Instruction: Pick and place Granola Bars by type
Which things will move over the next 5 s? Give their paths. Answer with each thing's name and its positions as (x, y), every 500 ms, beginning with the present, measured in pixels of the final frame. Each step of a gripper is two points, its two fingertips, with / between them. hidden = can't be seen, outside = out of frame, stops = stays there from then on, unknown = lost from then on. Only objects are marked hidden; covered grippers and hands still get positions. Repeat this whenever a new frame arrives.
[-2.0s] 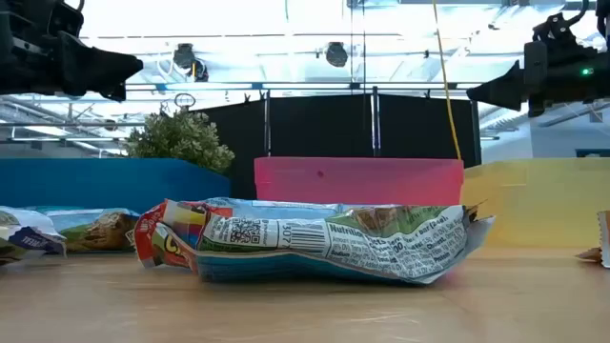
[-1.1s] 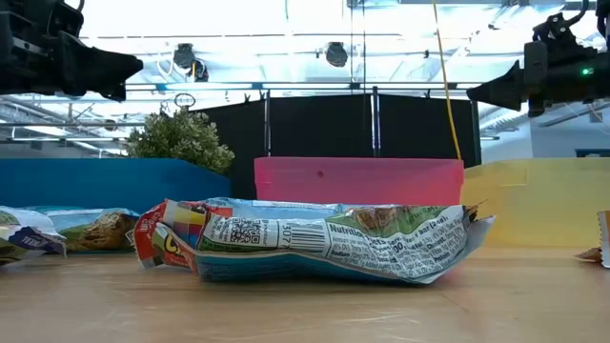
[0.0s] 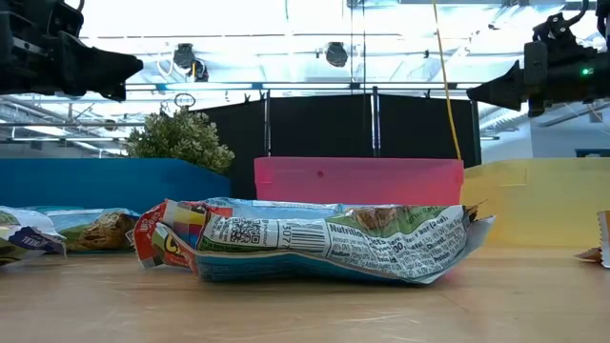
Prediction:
robot's left gripper: (142, 65)/(136, 62) (142, 65)/(136, 62) (142, 63)/(136, 60) (142, 51)/(136, 47) (138, 26)/(131, 20) (169, 75)/(166, 69) (84, 123)/(73, 117) outside outside outside outside

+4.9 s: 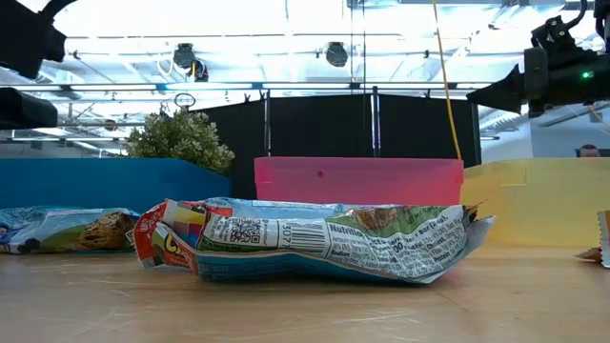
granola bar in blue-ended wrapper: hidden (15, 11) (109, 133) hidden hidden hidden hidden hidden hidden hidden hidden
robot's left gripper: outside (37, 31)/(30, 27) (87, 157)/(85, 157) (85, 199)/(81, 199) (133, 133)/(113, 126) (145, 77)/(144, 77) (160, 98)/(159, 98) (161, 95)/(160, 94) stops
robot's right gripper: (468, 108)/(468, 108) (468, 108)/(468, 108) (468, 108)/(468, 108) (468, 107)/(468, 107) (468, 107)/(468, 107) (468, 108)/(468, 108) (468, 108)/(468, 108) (452, 61)/(453, 61) outside outside outside

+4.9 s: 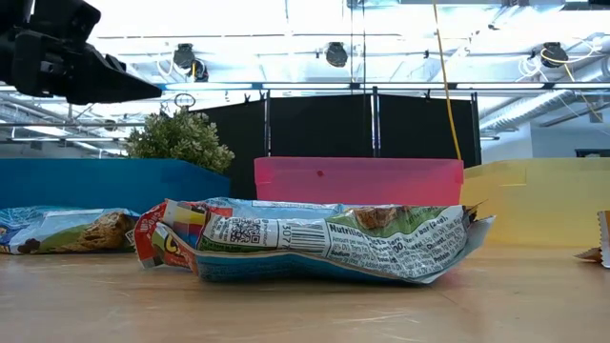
granola bar in orange-ended wrapper: (606, 238) hidden hidden (591, 4) (465, 81) hidden hidden hidden hidden hidden hidden
pink plastic bin: (358, 199) (358, 199) (358, 199) (358, 199) (358, 199) (369, 200) (376, 201) stops
robot's left gripper: (161, 91)/(159, 91) (162, 91)/(159, 90) (162, 91)/(159, 91) (161, 92)/(159, 92) (161, 91)/(159, 91) (162, 90)/(159, 90) (162, 91)/(159, 91) (162, 90)/(159, 90) (161, 57)/(161, 57) (161, 52)/(159, 51) (161, 71)/(158, 69)
robot's right gripper: outside outside outside outside (357, 59)/(357, 60) (347, 189)/(346, 188) (338, 178)/(332, 176) (355, 53)/(349, 59) (433, 53)/(433, 54) (434, 84)/(434, 84) (401, 79)/(401, 79)

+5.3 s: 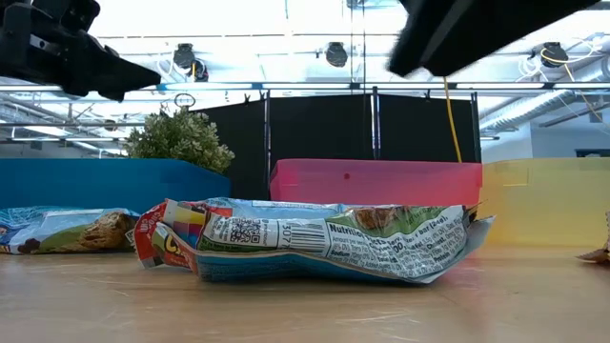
granola bar in light blue wrapper with nutrition label: (329, 243) (329, 243) (330, 144) (331, 45) hidden hidden hidden hidden hidden hidden hidden
robot's left gripper: (160, 77)/(157, 75) (158, 87)/(155, 86) (157, 90)/(154, 89) (157, 91)/(154, 90) (157, 91)/(154, 90) (157, 91)/(154, 89) (157, 91)/(154, 90) (156, 95)/(153, 93) (157, 91)/(154, 91) (167, 94)/(167, 93) (203, 115)/(203, 114)
robot's right gripper: (404, 65)/(379, 68) (467, 140)/(391, 125) (430, 261)/(387, 215) (396, 103)/(391, 102) (507, 24)/(505, 25) (568, 156)/(566, 155) (586, 178)/(572, 176) (502, 54)/(493, 62) (455, 24)/(455, 24) (464, 72)/(464, 72) (465, 101)/(465, 101)

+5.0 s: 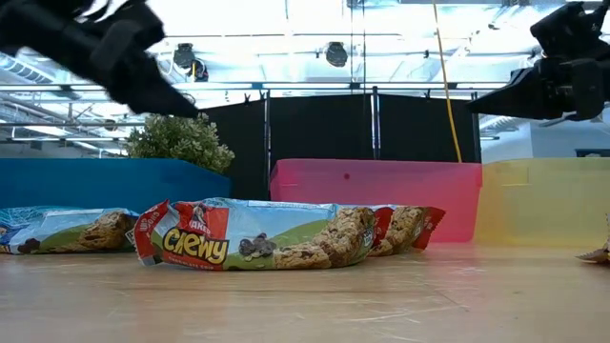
robot's left gripper: (203, 115)/(203, 114) (378, 59)/(379, 54) outside outside (606, 211)/outside outside outside (604, 264)/outside (608, 188)/outside (598, 204)/outside outside

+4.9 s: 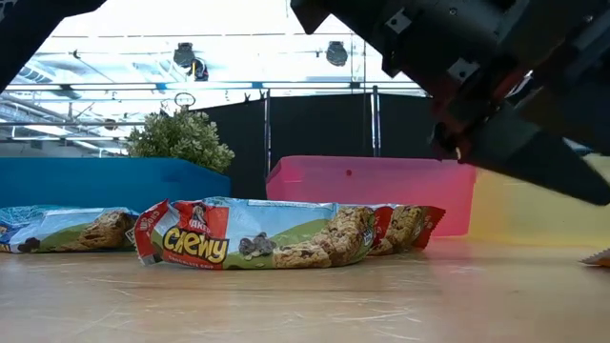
granola bar in orange-ended wrapper: (602, 258) (604, 246) (607, 251) (536, 80) (383, 111) hidden hidden hidden hidden hidden hidden
robot's left gripper: outside outside outside (529, 76)/(530, 76) (347, 138)/(347, 138) (330, 202)/(330, 203) (306, 55)/(306, 53) (204, 63)/(203, 63) (179, 105)/(178, 104) (180, 96)/(180, 96) (183, 91)/(180, 89)
robot's right gripper: (468, 112)/(468, 112) (468, 111)/(468, 111) (468, 112)/(468, 112) (467, 111)/(467, 111) (468, 112)/(468, 112) (468, 112)/(468, 112) (469, 116)/(469, 116) (472, 114)/(472, 114) (466, 98)/(466, 98) (458, 84)/(458, 84) (425, 54)/(425, 54)

